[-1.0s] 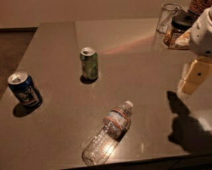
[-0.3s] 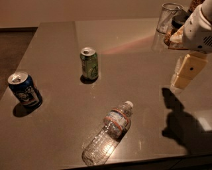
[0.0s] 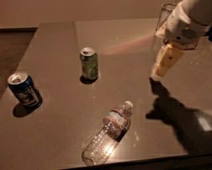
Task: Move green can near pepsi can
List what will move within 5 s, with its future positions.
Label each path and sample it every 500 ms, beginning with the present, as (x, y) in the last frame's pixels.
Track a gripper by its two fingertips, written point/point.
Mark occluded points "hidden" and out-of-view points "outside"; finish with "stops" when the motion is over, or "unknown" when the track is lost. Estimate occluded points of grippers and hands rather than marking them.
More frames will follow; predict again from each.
green can: (89, 64) (89, 64) (89, 64) (89, 64) (89, 64) (86, 65) (78, 61) (63, 65) (50, 76) (49, 82) (49, 83)
robot gripper: (155, 78)/(157, 34) (135, 68)/(139, 31) (109, 63)/(117, 31) (96, 65)/(103, 35) (88, 70)/(93, 43) (83, 68)/(87, 49) (75, 63)/(78, 46) (60, 67)/(63, 49) (48, 80)/(49, 59) (46, 85)/(46, 65) (46, 86)/(46, 66)

